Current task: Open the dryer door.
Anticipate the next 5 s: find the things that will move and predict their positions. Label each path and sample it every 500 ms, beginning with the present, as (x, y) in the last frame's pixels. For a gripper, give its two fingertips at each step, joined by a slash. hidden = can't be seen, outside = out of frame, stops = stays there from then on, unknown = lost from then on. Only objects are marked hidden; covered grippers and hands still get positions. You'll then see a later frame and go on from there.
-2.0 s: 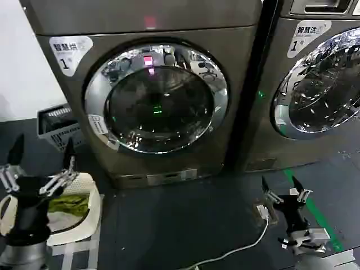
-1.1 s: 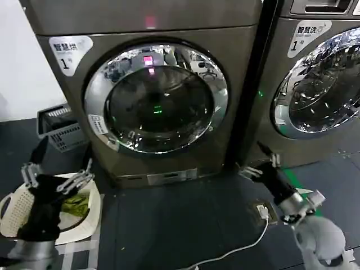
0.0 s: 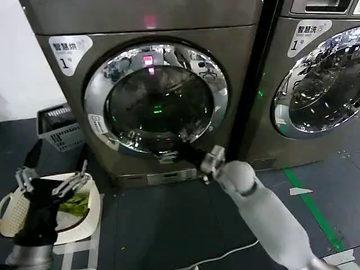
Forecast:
round chrome-rimmed dryer door: (156, 99) (156, 99) (156, 99) (156, 99) (156, 103) (155, 112) (156, 120) (160, 128) (164, 133) (167, 136) (180, 144)
left gripper: (41, 139)/(86, 143) (40, 141)/(85, 145) (39, 142)/(84, 146) (40, 143)/(84, 147) (33, 145)/(76, 146) (21, 144)/(60, 145) (34, 137)/(68, 140) (56, 124)/(84, 132) (92, 123)/(114, 139) (126, 128)/(143, 150) (151, 137)/(168, 161)
right gripper: (146, 147)/(170, 124) (123, 143)/(146, 118) (103, 140)/(125, 115) (93, 144)/(113, 117) (91, 156)/(107, 127) (97, 178)/(109, 141) (111, 194)/(116, 157) (126, 215)/(127, 172) (149, 222)/(143, 182) (175, 216)/(168, 181) (212, 193)/(213, 162)

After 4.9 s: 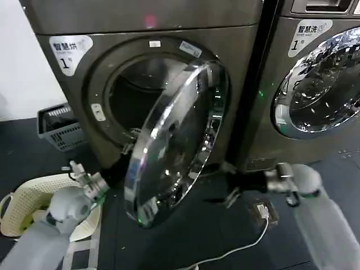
round chrome-rimmed dryer door: (175, 142) (200, 153) (246, 157) (263, 150) (281, 142) (295, 134) (296, 127) stops
left gripper: (146, 134)/(163, 158) (171, 149)/(188, 173) (206, 160)/(223, 187) (234, 159)/(252, 186) (262, 158)/(280, 185) (286, 155)/(306, 182) (295, 148)/(316, 173) (290, 142)/(311, 166) (274, 134)/(298, 160) (242, 133)/(265, 161) (193, 142)/(209, 170)
right gripper: (203, 200)/(200, 168) (250, 164)/(267, 139) (323, 162)/(340, 141) outside outside outside outside outside outside outside outside

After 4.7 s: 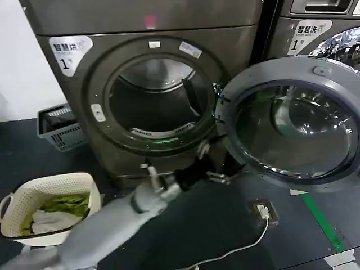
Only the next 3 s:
left gripper: (227, 135)/(247, 164) (171, 147)/(184, 174) (121, 157)/(126, 184) (89, 161)/(89, 188) (61, 166)/(56, 192) (52, 172)/(47, 197) (52, 175)/(44, 201)

